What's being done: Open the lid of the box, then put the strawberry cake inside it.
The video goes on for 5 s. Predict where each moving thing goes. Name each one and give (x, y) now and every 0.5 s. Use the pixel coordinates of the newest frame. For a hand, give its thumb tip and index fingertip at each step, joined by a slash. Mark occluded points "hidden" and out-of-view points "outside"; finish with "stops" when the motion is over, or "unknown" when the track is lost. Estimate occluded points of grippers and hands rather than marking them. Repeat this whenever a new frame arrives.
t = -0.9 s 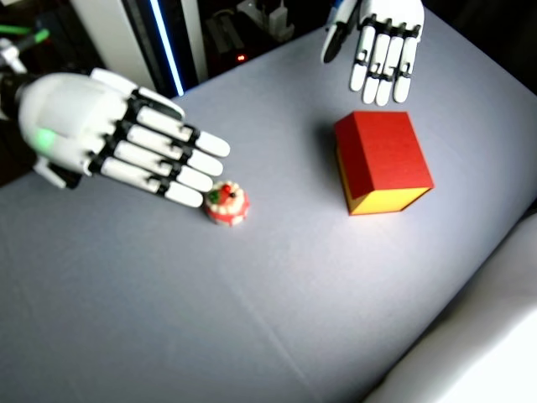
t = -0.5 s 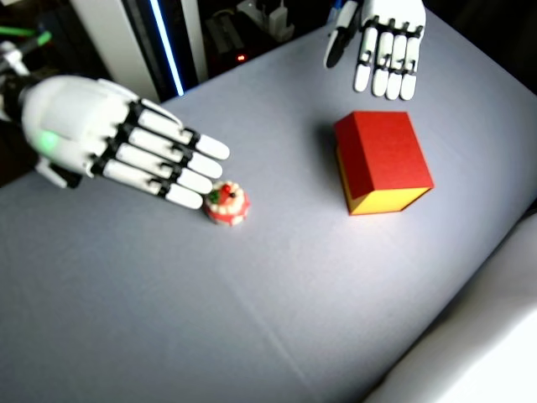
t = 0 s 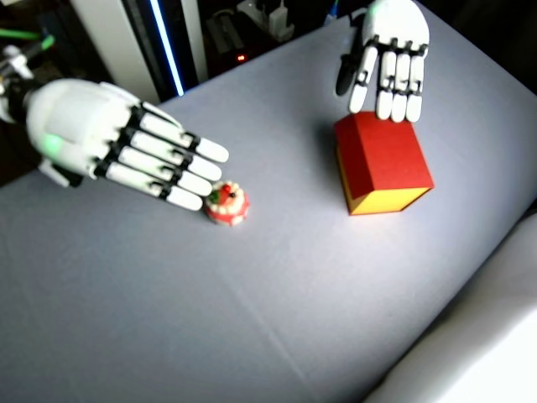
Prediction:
red and yellow lidded box: (383, 163) (383, 163) (383, 163) (381, 169) (385, 169) (393, 166) (408, 160) (390, 175) stops
left white robot hand: (182, 131)/(226, 157) (178, 131)/(222, 160) (178, 131)/(221, 161) (176, 133)/(219, 164) (176, 134)/(218, 165) (175, 135)/(217, 167) (175, 135)/(216, 168) (175, 138)/(216, 169) (186, 145)/(237, 173) (202, 174)/(252, 194) (215, 190)/(261, 205)
right white robot hand: (341, 93)/(354, 111) (344, 117)/(355, 140) (346, 128)/(355, 159) (346, 126)/(375, 152) (364, 109)/(410, 132) (395, 87)/(465, 107) (442, 81)/(534, 86) (441, 86)/(527, 82) (376, 80)/(405, 98) (346, 75)/(353, 106) (344, 75)/(346, 107)

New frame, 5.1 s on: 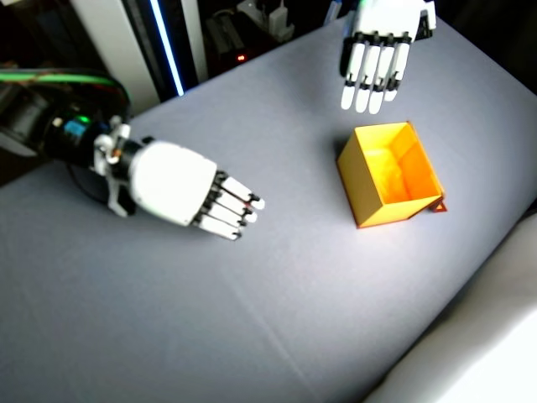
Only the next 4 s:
red and yellow lidded box: (390, 175) (390, 175) (390, 175) (389, 175) (384, 174) (378, 174) (377, 174) (389, 174) (387, 173)
small strawberry cake: (230, 203) hidden hidden hidden hidden hidden (393, 168) (395, 168) (380, 160)
left white robot hand: (217, 192)/(263, 207) (238, 181)/(271, 188) (297, 163)/(327, 165) (357, 149)/(385, 143) (370, 150)/(396, 142) (382, 150)/(408, 140) (392, 149)/(425, 138) (392, 131)/(458, 122) (382, 91)/(459, 81)
right white robot hand: (344, 76)/(346, 107) (339, 73)/(342, 109) (332, 76)/(333, 112) (327, 83)/(327, 115) (324, 86)/(324, 118) (320, 88)/(321, 120) stops

